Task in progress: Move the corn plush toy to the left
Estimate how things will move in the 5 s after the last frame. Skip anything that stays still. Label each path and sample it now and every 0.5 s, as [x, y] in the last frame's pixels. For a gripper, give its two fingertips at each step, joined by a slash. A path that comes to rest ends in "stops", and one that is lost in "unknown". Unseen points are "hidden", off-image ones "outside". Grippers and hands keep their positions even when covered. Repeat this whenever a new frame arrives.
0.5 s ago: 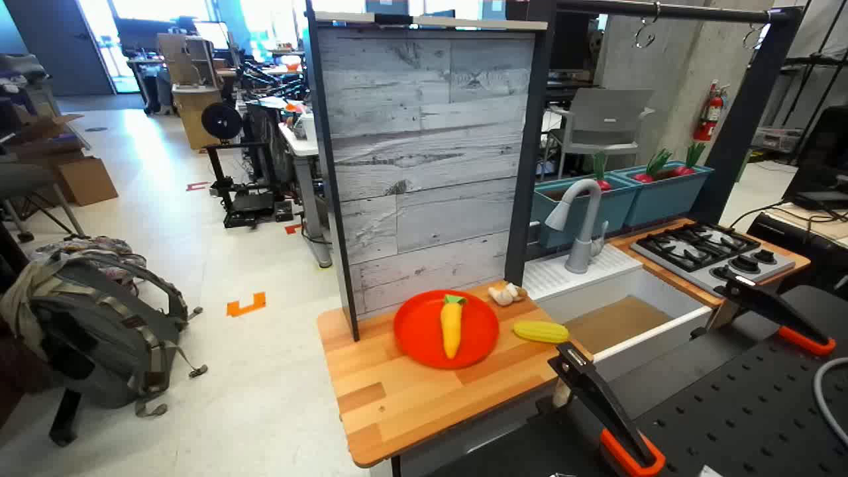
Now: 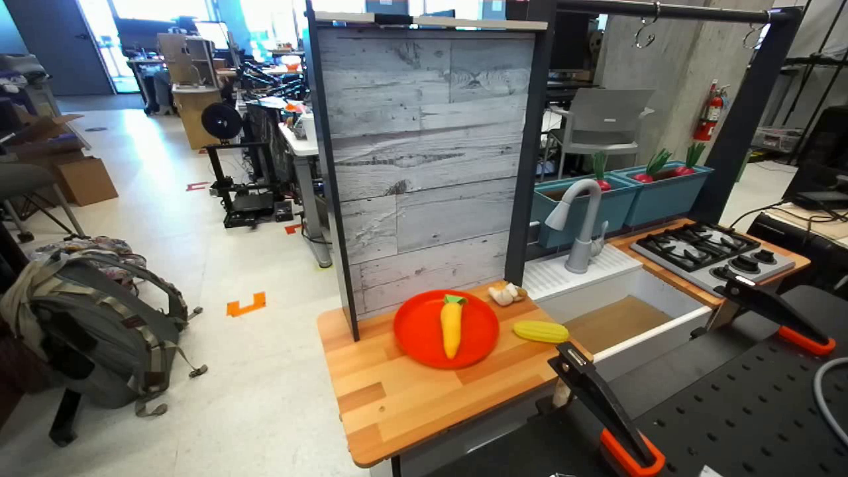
gripper: outside outside outside/[840, 48] [776, 107]/[712, 115] [686, 154]/[644, 173] [634, 200]/[610, 218] [598, 239]/[580, 257] [590, 275]/[572, 295] [584, 300]/[562, 321] [576, 324]/[552, 348] [565, 336]/[554, 346]

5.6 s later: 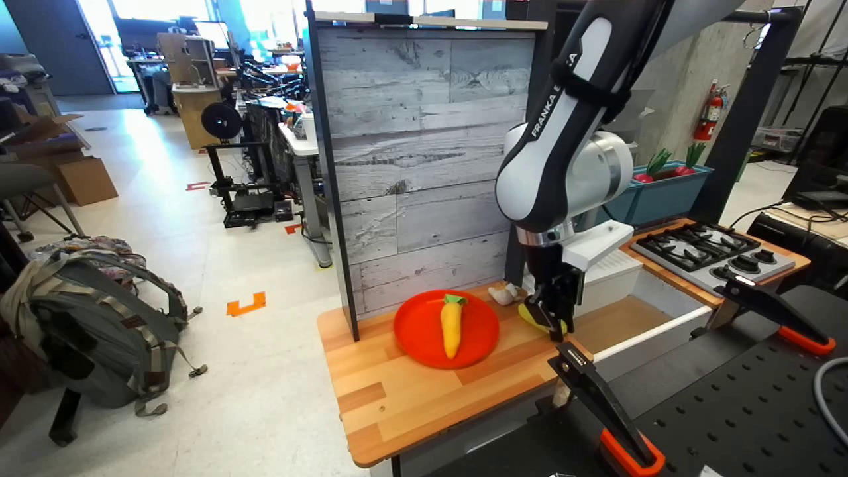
yellow corn plush toy: [543, 319] [537, 304] [503, 300] [469, 312] [448, 328] [443, 344] [441, 360] [427, 367] stops
red plate: [447, 329] [447, 329] [447, 329] [447, 329] [447, 329] [447, 329] [447, 328] [453, 327] [458, 325] [470, 321] [470, 321]
orange carrot plush toy: [452, 326] [452, 326] [452, 326] [452, 326] [452, 326] [452, 326] [453, 326] [458, 323] [463, 322] [474, 319] [474, 319]
gripper: [568, 331]/[559, 340] [565, 317]/[556, 326] [531, 306]/[522, 316] [501, 320]/[491, 332] [481, 333]/[472, 346] [475, 346]/[466, 360] [473, 363]/[465, 377] [457, 373]/[449, 388] [461, 371]/[447, 398] [463, 360]/[442, 403] [467, 327]/[445, 371]

